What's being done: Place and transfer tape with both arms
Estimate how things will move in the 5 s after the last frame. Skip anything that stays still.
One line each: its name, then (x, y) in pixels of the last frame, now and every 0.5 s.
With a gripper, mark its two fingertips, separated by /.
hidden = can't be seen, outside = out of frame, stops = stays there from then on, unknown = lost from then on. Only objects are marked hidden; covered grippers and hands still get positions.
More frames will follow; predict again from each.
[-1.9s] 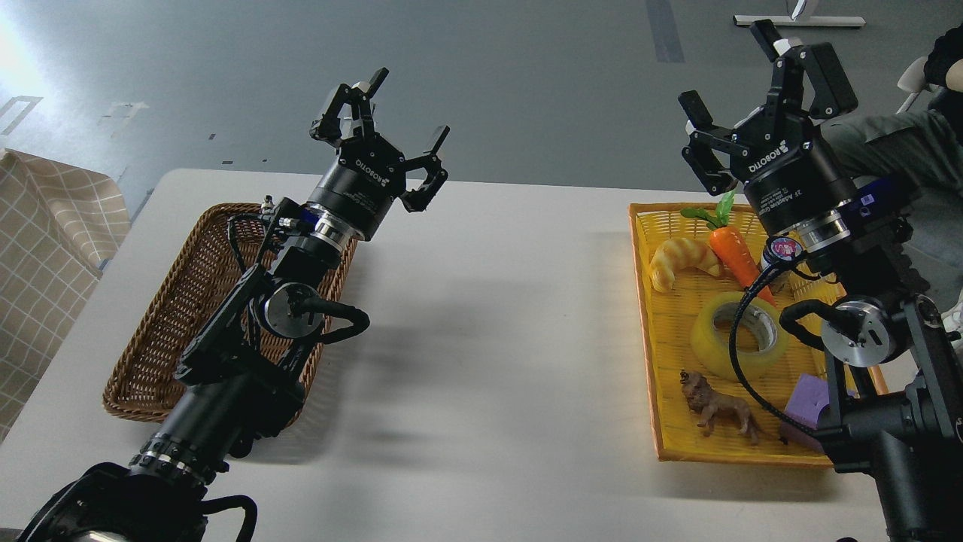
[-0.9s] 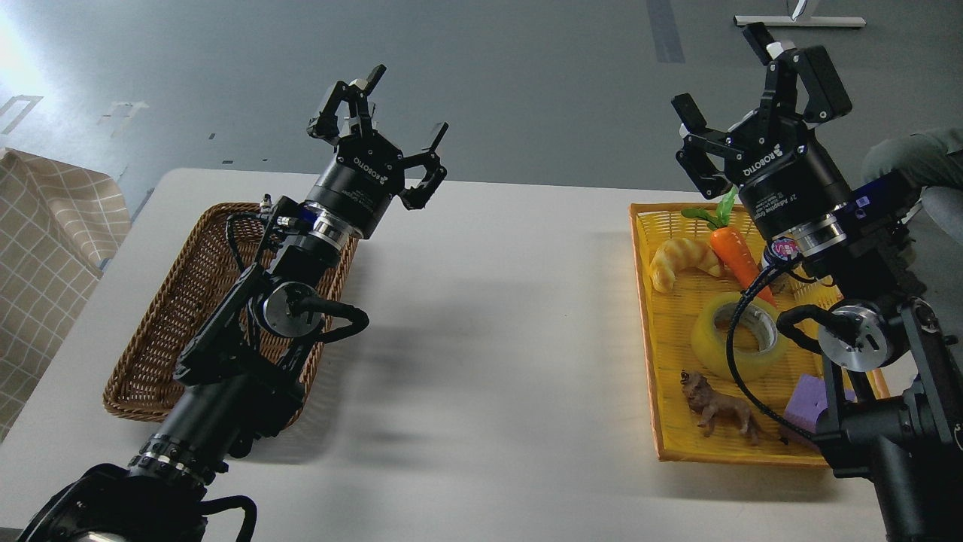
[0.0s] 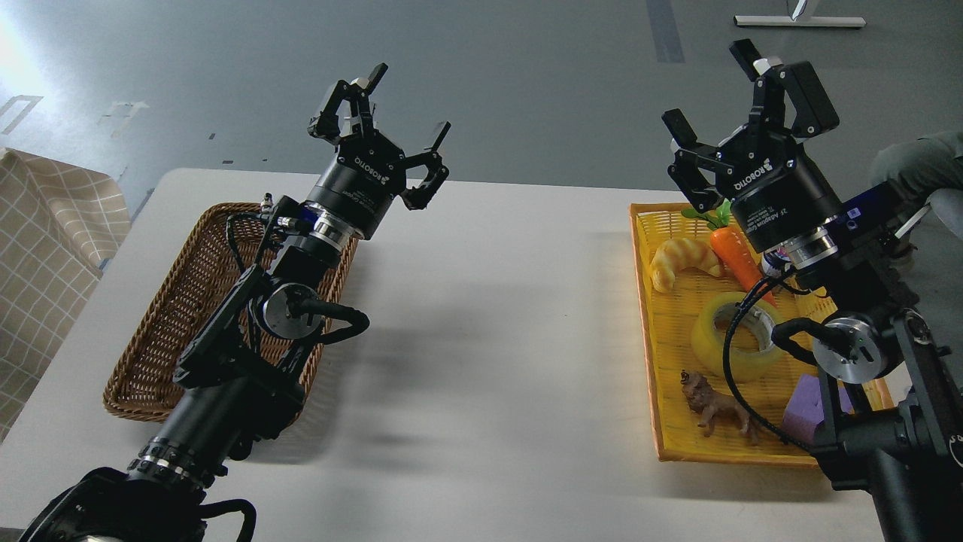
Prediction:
robot's left gripper: (381, 69)/(440, 120) (380, 69)/(439, 121) (380, 71)/(439, 123) (379, 63)/(441, 115) (379, 61)/(442, 114) (378, 68)/(441, 120) (376, 73)/(439, 124) (376, 79)/(438, 130) (374, 89)/(436, 139) stops
robot's right gripper: (739, 42)/(673, 107) (733, 45)/(667, 110) (756, 73)/(735, 130) (829, 14)/(806, 61) (845, 70)/(847, 105) (764, 217)/(825, 214) (763, 249)/(819, 255) (780, 293)/(834, 308) (759, 304)/(810, 316) (757, 302)/(809, 312) (745, 307)/(782, 311)

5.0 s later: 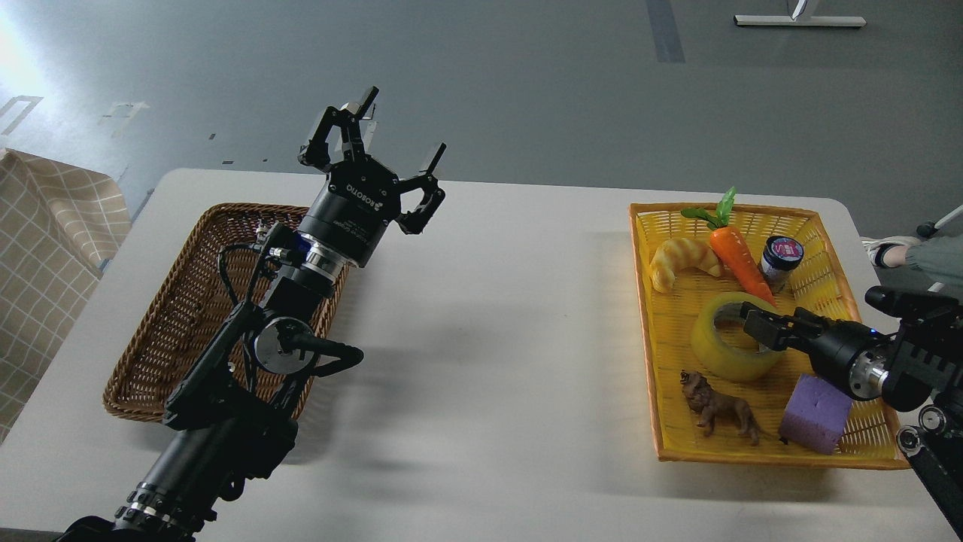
yellow tape roll: (739, 336) (734, 338) (726, 341) (732, 344) (740, 338) (742, 262) (670, 209) (546, 241) (466, 282) (468, 326) (479, 343)
robot's left gripper: (372, 92)/(434, 142) (371, 94)/(434, 143) (371, 94)/(433, 144) (368, 93)/(431, 142) (366, 94)/(429, 142) (366, 94)/(429, 143) (358, 100)/(418, 147) (347, 113)/(404, 160) (330, 122)/(386, 167) (323, 121)/(380, 166) (311, 124)/(369, 168)
robot's right gripper: (745, 307)/(781, 311) (732, 309)/(761, 311) (744, 325)/(772, 326) (759, 329)/(772, 329) (755, 322)/(765, 322) (782, 239)/(792, 237) (694, 169)/(706, 163) (553, 222)/(564, 217) (470, 253)/(480, 247) (488, 317)/(498, 311) (482, 327)/(523, 303)

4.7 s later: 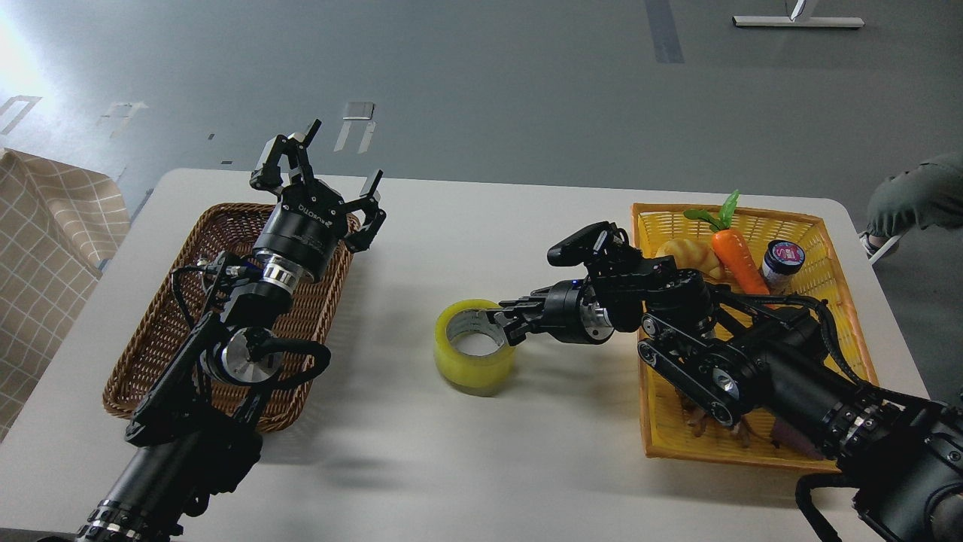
robot's left gripper: (314, 124)/(371, 169) (310, 123)/(368, 168) (306, 112)/(364, 159) (272, 47)/(334, 101) (254, 45)/(307, 92) (299, 63)/(346, 110) (429, 155)/(399, 173) (488, 258)/(444, 250) (471, 279)/(425, 263) (509, 281)/(462, 267) (498, 298)/(452, 276)
robot's right gripper: (490, 325)/(500, 319) (481, 308)/(525, 286) (479, 194)/(526, 186) (600, 60)/(620, 84) outside/(799, 22) outside/(869, 21) outside/(866, 20) outside/(874, 41) outside/(879, 35) stops

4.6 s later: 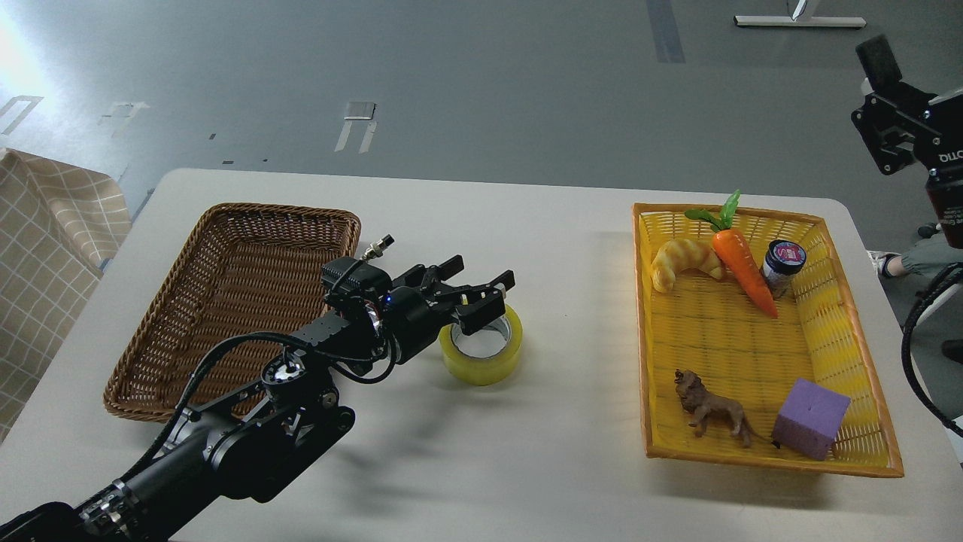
yellow tape roll: (481, 340) (481, 340) (481, 340) (481, 340) (481, 340) (480, 340) (476, 339) (473, 337) (499, 308) (483, 243) (378, 197)
robot's left gripper: (511, 276)/(465, 262) (493, 302)/(448, 279) (497, 316)/(452, 290) (478, 318)/(434, 292) (484, 323)/(441, 297) (487, 325)/(447, 301) (485, 330)/(461, 314) (459, 319)/(455, 317) (480, 277)/(476, 275) (490, 223)/(485, 219) (372, 164)/(367, 160)
robot's right gripper: outside/(877, 35) outside/(878, 33) outside/(872, 35) outside/(870, 41) outside/(874, 47) outside/(874, 55) outside/(870, 75) outside/(872, 82) stops

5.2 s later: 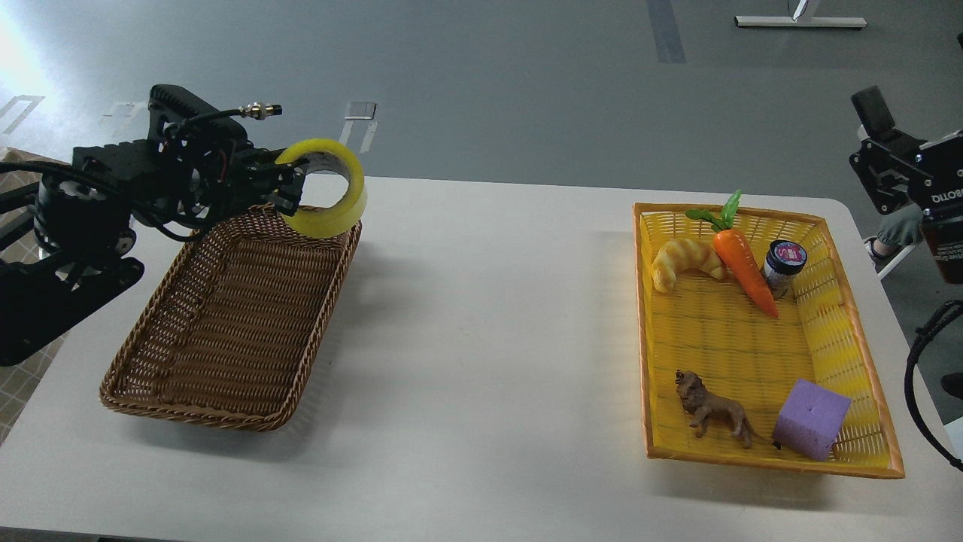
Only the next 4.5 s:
yellow tape roll: (319, 188) (268, 239) (232, 283) (248, 297) (251, 303) stops
robot's left gripper: (298, 165)/(292, 161) (223, 229)/(217, 225) (212, 270)/(204, 267) (230, 279)/(212, 272) (245, 294)/(194, 272) (259, 231)/(210, 219) (318, 86)/(302, 121) (388, 32)/(411, 87) (421, 48)/(463, 105) (370, 32)/(425, 89)
robot's right gripper: outside/(870, 86) outside/(865, 102) (955, 67)/(859, 121) (951, 82)/(857, 135) (958, 81)/(863, 134) (955, 84)/(860, 137) (951, 89)/(858, 141) outside/(867, 135) outside/(902, 107) (916, 26)/(803, 89)

